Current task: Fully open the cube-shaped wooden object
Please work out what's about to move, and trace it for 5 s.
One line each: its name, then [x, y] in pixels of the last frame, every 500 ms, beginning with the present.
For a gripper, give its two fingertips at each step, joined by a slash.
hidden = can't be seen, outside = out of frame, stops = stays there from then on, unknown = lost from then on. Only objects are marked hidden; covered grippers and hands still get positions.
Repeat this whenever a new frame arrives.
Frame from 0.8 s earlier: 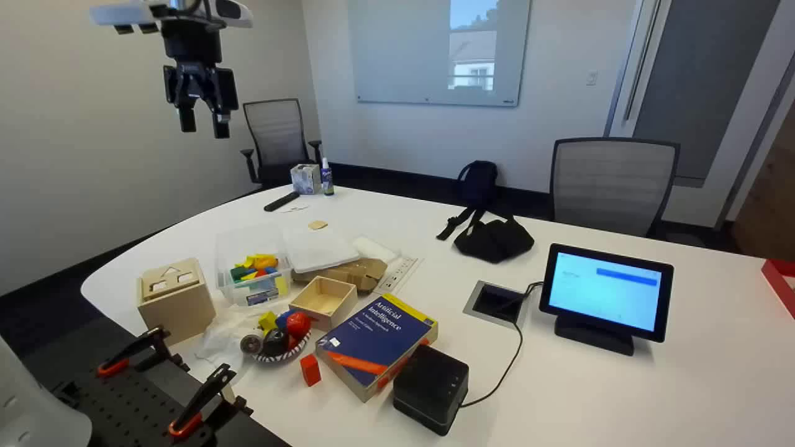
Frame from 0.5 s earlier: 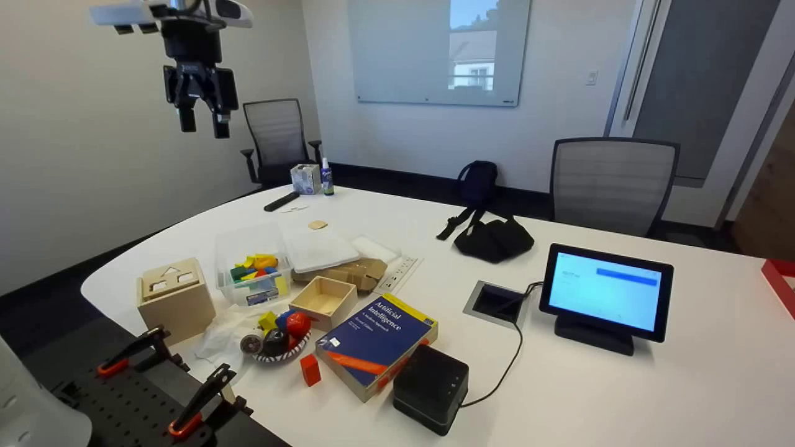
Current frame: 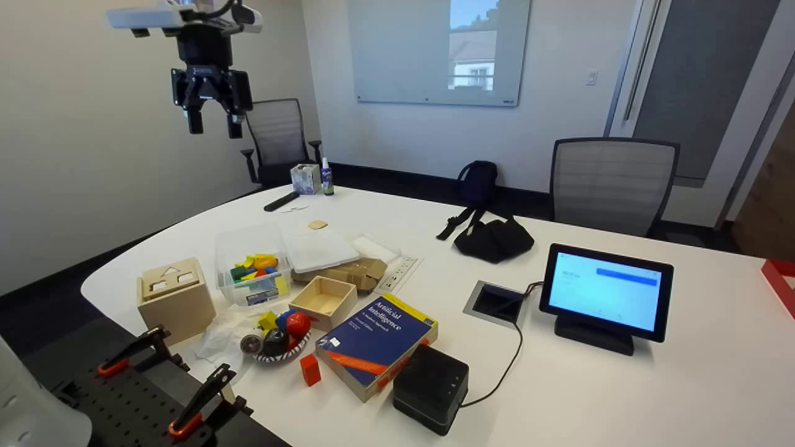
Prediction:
gripper: [237, 138]/[200, 134] [259, 150]/[216, 147] [235, 163]/[191, 165] [210, 182]/[167, 187] [206, 194]/[164, 199] [205, 196]/[163, 201] [192, 214]/[150, 221] [184, 238]/[144, 246] [178, 258]/[135, 266] [177, 275]/[135, 281] [179, 279]/[137, 285]

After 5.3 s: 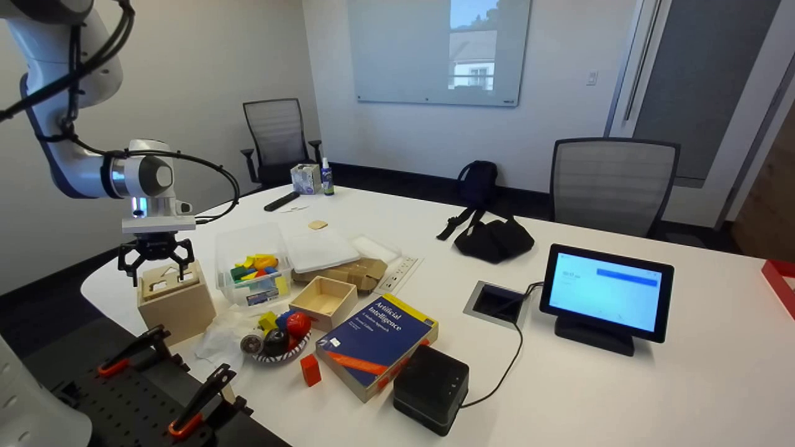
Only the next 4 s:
gripper: [181, 279]/[139, 285] [182, 279]/[141, 286] [179, 274]/[140, 283] [179, 271]/[141, 281] [182, 269]/[144, 280] [187, 265]/[151, 277] [184, 264]/[148, 277] [180, 260]/[142, 270] [177, 237]/[139, 246]

